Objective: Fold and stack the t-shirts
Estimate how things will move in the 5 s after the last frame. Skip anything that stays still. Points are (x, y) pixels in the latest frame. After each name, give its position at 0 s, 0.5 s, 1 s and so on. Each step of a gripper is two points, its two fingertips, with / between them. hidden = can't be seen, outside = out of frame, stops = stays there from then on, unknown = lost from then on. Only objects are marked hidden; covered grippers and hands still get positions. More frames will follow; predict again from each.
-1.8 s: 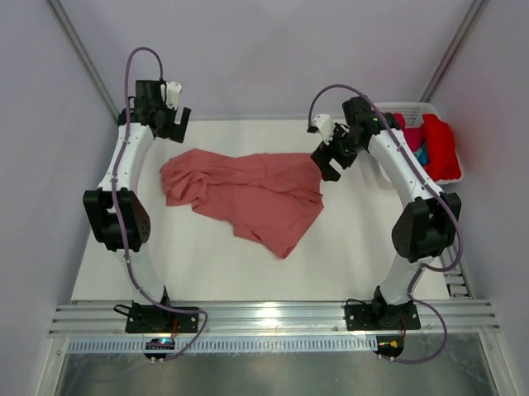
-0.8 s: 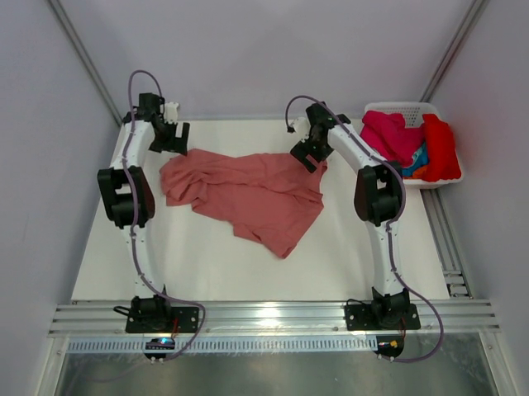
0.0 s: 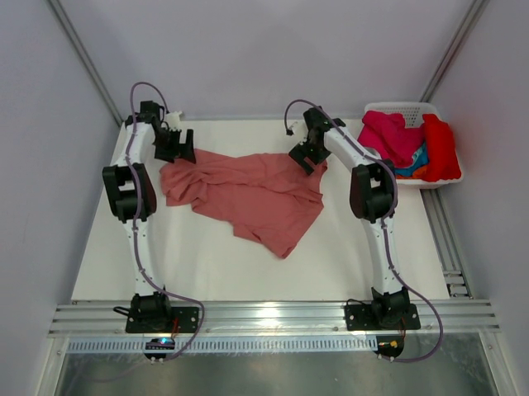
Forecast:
salmon pink t-shirt: (251, 194) (251, 194) (252, 194) (252, 193) (251, 189) (243, 154) (247, 131) (291, 141) (349, 164) (347, 164) (340, 162)
robot's left gripper: (175, 162)/(196, 162) (174, 162)/(194, 163) (160, 159)/(182, 159) (168, 162)/(184, 162) (178, 162)/(178, 162) (156, 114)/(156, 114) (139, 89)/(141, 89) (131, 96)/(131, 96) (174, 131)/(193, 130) (244, 183)/(257, 187) (286, 201)/(299, 214)
robot's right gripper: (308, 173)/(324, 157) (308, 171)/(319, 160) (308, 171)/(319, 160) (309, 170)/(316, 162) (312, 166)/(312, 166) (333, 124)/(333, 124) (351, 88)/(351, 87) (397, 72)/(397, 72) (394, 83)/(394, 83) (345, 70)/(345, 70) (324, 74)/(324, 74)

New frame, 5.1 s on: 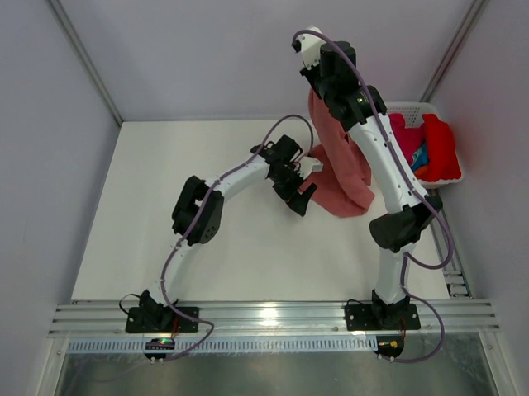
salmon pink t-shirt: (339, 162) (336, 162) (334, 162) (334, 161) (332, 155) (288, 132) (264, 109) (261, 101) (261, 91) (264, 96) (278, 108)
robot's left gripper: (291, 200)/(304, 215) (324, 193)/(337, 212) (339, 210)/(351, 230) (345, 211)/(348, 218) (323, 198)/(324, 198) (189, 102)/(189, 102) (144, 68)/(144, 68) (130, 57)/(130, 57) (137, 54)/(138, 54) (140, 61)/(140, 61) (125, 80)/(125, 80)
robot's right gripper: (323, 75)/(323, 75) (322, 75)/(323, 75) (323, 76)/(323, 75) (323, 77)/(323, 77) (327, 77)/(327, 77) (342, 61)/(342, 61) (376, 48)/(376, 47) (376, 36)/(376, 36) (389, 25)/(389, 25) (396, 34)/(396, 34) (430, 61)/(430, 60)

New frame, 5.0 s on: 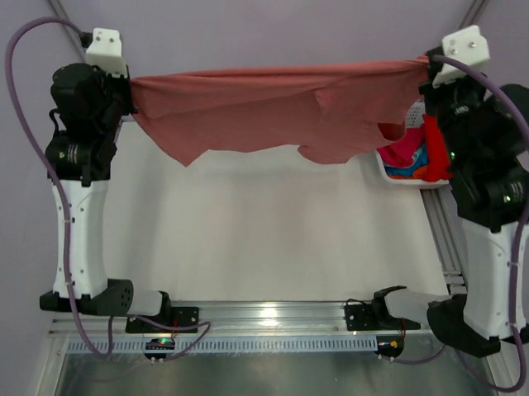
salmon pink t-shirt: (279, 109) (286, 175) (304, 239) (290, 255) (272, 237) (268, 221) (264, 178) (268, 160) (272, 149) (271, 124) (289, 149)
robot's left gripper: (123, 82)/(123, 82) (112, 120)/(112, 120) (97, 188)/(98, 188) (123, 198)/(123, 198) (164, 171)/(164, 171) (184, 164)/(184, 164) (183, 125)/(183, 125) (183, 123)/(183, 123) (182, 109)/(182, 109) (164, 87)/(165, 87) (144, 117)/(145, 117)
robot's right gripper: (436, 60)/(437, 60) (462, 114)/(462, 114) (519, 233)/(520, 233) (463, 215)/(463, 215) (373, 168)/(373, 168) (340, 171)/(340, 171) (339, 120)/(339, 120) (343, 114)/(343, 114) (349, 82)/(349, 82) (368, 61)/(368, 61) (423, 88)/(423, 88)

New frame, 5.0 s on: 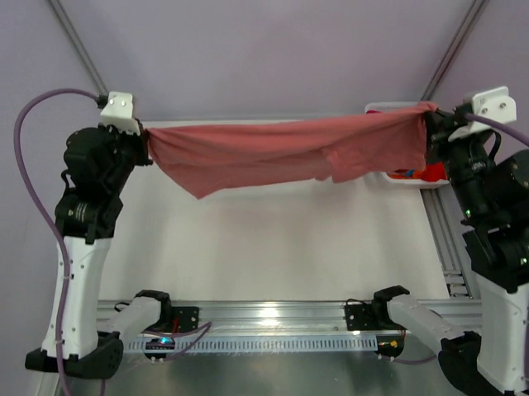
salmon pink t-shirt: (291, 151) (299, 171) (307, 191) (311, 212) (308, 243) (310, 250) (307, 232) (306, 218) (297, 208) (287, 199) (285, 194)
robot's left gripper: (146, 130)/(147, 131) (151, 168)/(151, 168) (149, 184)/(149, 184) (144, 199)/(144, 199) (135, 216)/(135, 216) (139, 221)/(139, 222) (141, 204)/(142, 204) (145, 190)/(146, 190) (149, 183)/(149, 183) (154, 172)/(154, 172) (169, 159)/(169, 159)
robot's right gripper: (426, 105)/(426, 105) (424, 149)/(424, 149) (431, 141)/(431, 141) (460, 158)/(461, 158) (491, 212)/(492, 212) (470, 208)/(471, 208) (456, 180)/(456, 180) (439, 159)/(439, 159) (424, 144)/(424, 144) (409, 131)/(409, 131) (392, 122)/(393, 122)

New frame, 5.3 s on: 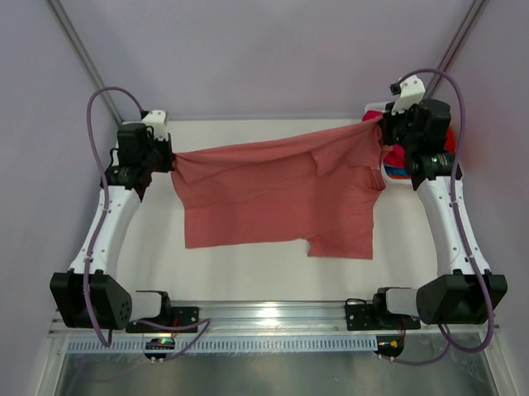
salmon pink t-shirt: (283, 193) (274, 191) (270, 182) (270, 177) (270, 172) stops
robot's left gripper: (173, 156)/(173, 156) (172, 145)/(172, 145) (178, 134)/(178, 134) (184, 123)/(184, 123) (189, 128)/(189, 128) (187, 120)/(187, 120) (172, 121)/(196, 122) (163, 127)/(187, 128) (158, 147)/(185, 150) (190, 168)/(213, 171) (194, 175)/(215, 178)
robot's right gripper: (382, 122)/(382, 121) (357, 116)/(357, 116) (343, 109)/(343, 109) (341, 106)/(341, 106) (341, 112)/(341, 112) (342, 109)/(343, 109) (330, 111)/(354, 105) (334, 115)/(358, 106) (327, 165)/(349, 152) (320, 176)/(340, 163) (324, 181)/(344, 167)

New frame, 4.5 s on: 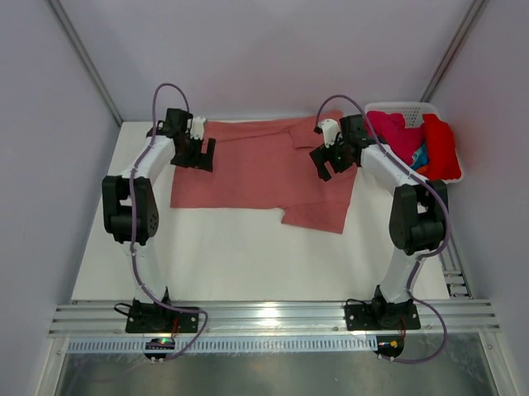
salmon pink t-shirt: (269, 169) (269, 169) (269, 169) (269, 169) (269, 169) (269, 170) (270, 176) (270, 190) (268, 196) stops
robot's left gripper: (189, 167)/(212, 170) (194, 175)/(215, 178) (193, 179)/(214, 183) (193, 182)/(214, 186) (194, 182)/(215, 187) (195, 186)/(215, 191) (194, 193)/(215, 198) (190, 210)/(211, 215) (186, 226)/(208, 231) (187, 183)/(211, 190) (194, 162)/(217, 167)
robot's right gripper: (320, 176)/(340, 162) (324, 180)/(344, 167) (332, 183)/(351, 168) (336, 185)/(355, 170) (337, 185)/(356, 169) (337, 186)/(357, 170) (339, 192)/(359, 176) (344, 208)/(364, 192) (348, 226)/(369, 210) (343, 189)/(366, 174) (323, 164)/(343, 149)

